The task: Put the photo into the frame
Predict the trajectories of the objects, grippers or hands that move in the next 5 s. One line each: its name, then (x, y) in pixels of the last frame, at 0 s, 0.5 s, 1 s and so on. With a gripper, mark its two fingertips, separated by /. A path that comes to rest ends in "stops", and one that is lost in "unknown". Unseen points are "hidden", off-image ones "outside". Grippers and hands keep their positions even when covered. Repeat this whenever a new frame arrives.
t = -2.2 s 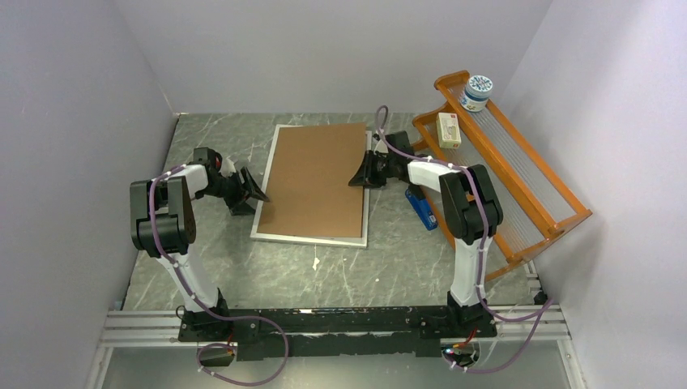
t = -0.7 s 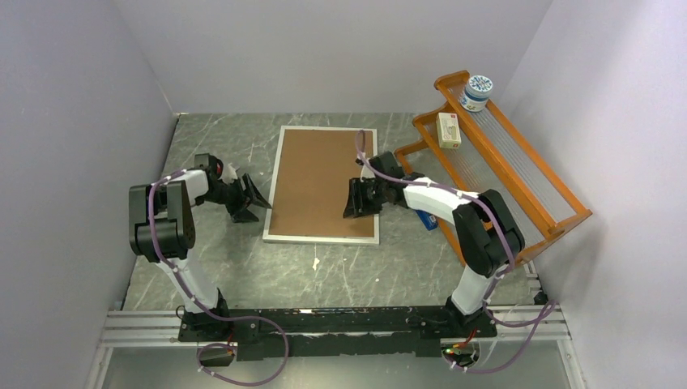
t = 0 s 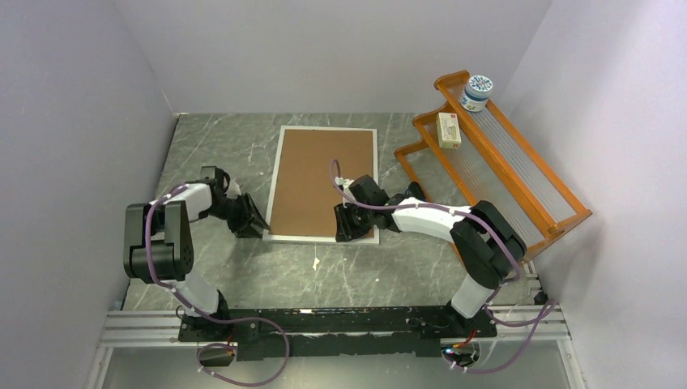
robot's left gripper: (261, 235)/(269, 228) (265, 244)/(268, 241) (262, 248)/(266, 245) (256, 222)/(268, 213) (259, 224)/(272, 214) (258, 213)/(273, 203) (260, 209)/(275, 199) (266, 208)/(277, 199) (266, 208)/(277, 198) (264, 207)/(278, 196) (260, 204)/(276, 193)
robot's right gripper: (337, 240)/(343, 237) (334, 241)/(340, 237) (337, 229)/(343, 224) (359, 191)/(370, 191) (354, 210)/(366, 211) (368, 190)/(382, 194) (364, 193)/(377, 198) (362, 197)/(369, 199) (364, 198)/(369, 200) (363, 188)/(378, 191) (365, 192)/(380, 195)

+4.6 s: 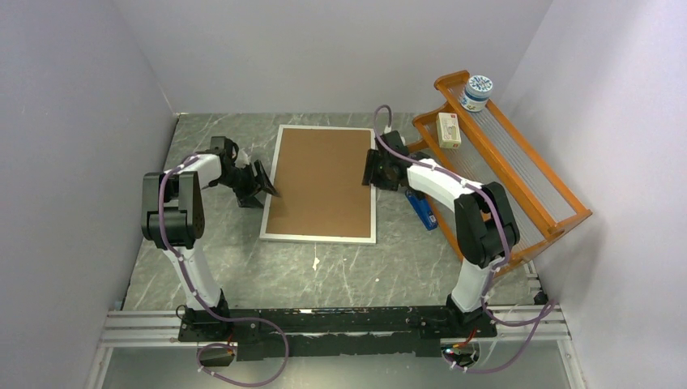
robot's left gripper: (263, 206)/(278, 195) (261, 204)/(276, 193) (256, 184)/(272, 174) (259, 165)/(274, 154) (265, 161)/(277, 151) (268, 161)/(277, 151) (268, 160)/(275, 152) (267, 161)/(275, 153) (267, 161)/(277, 151) (267, 159)/(279, 148) (268, 154)/(280, 144)
robot's right gripper: (364, 184)/(380, 187) (366, 196)/(380, 198) (363, 160)/(381, 164) (361, 146)/(374, 151) (359, 146)/(369, 149) (354, 145)/(362, 148) (354, 146)/(361, 148) (355, 152)/(360, 152) (347, 150)/(362, 148) (348, 133)/(365, 134) (346, 136)/(363, 137)

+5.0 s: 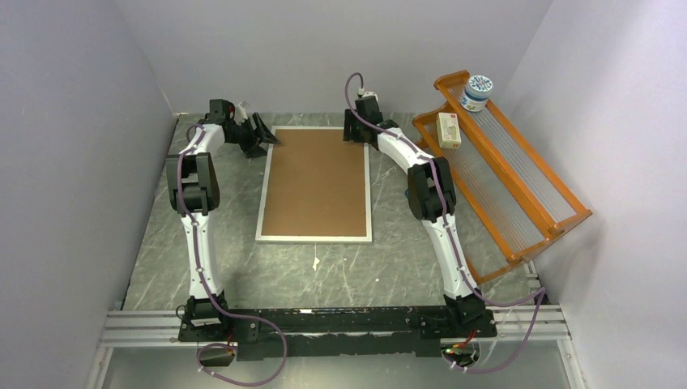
white picture frame: (317, 184) (317, 184) (317, 184) (315, 184) (310, 187) (295, 195) (286, 200) stops
brown backing board: (317, 184) (317, 184) (317, 184) (315, 184) (310, 187) (295, 195) (286, 200) stops
robot's left gripper: (268, 154)/(280, 143) (267, 153)/(279, 143) (250, 174)/(264, 162) (257, 166)/(269, 153) (264, 164)/(275, 153) (261, 159)/(273, 150) (263, 156)/(275, 146) (229, 168)/(245, 154) (212, 210)/(228, 191) (220, 224)/(235, 204) (231, 218)/(244, 199)
robot's right gripper: (347, 136)/(363, 137) (352, 129)/(370, 131) (360, 140)/(381, 144) (358, 169)/(378, 176) (342, 199)/(361, 203) (308, 230)/(329, 231) (303, 230)/(325, 227) (347, 155)/(368, 156) (348, 167)/(368, 167) (350, 176)/(365, 175) (357, 177)/(362, 177)

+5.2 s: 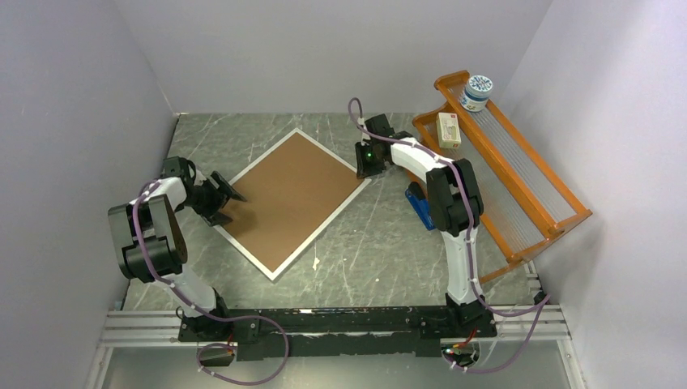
robot's left gripper: (232, 218)/(245, 200) (214, 223)/(233, 203) (206, 240)/(225, 218) (214, 233)/(230, 210) (217, 221)/(232, 200) (223, 199)/(238, 180) stops
robot's right gripper: (357, 178)/(362, 177) (357, 190)/(363, 189) (351, 184)/(363, 182) (342, 177)/(349, 176) (353, 183)/(354, 183) (358, 205)/(365, 204) (357, 201)/(358, 201) (352, 204)/(355, 204) (362, 195)/(370, 195) (366, 204)/(368, 204) (364, 205)/(365, 205)

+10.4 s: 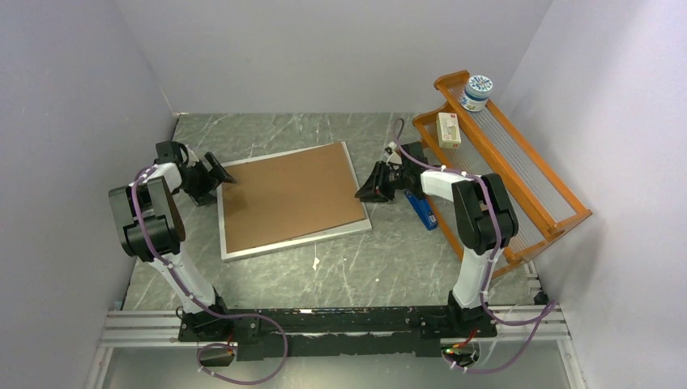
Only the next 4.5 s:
robot's left gripper: (219, 199)/(237, 182) (215, 198)/(233, 182) (215, 198)/(233, 182) (217, 198)/(235, 182) (217, 198)/(236, 182) (220, 198)/(237, 181) (221, 194)/(238, 177) (228, 175)/(245, 160) (199, 199)/(217, 179) (202, 227)/(218, 204)
robot's right gripper: (354, 196)/(358, 199) (347, 179)/(351, 187) (346, 183)/(352, 190) (356, 195)/(371, 200) (355, 177)/(367, 180) (354, 183)/(365, 183) (356, 206)/(365, 204) (367, 205)/(382, 205) (357, 170)/(372, 171) (357, 176)/(366, 176)

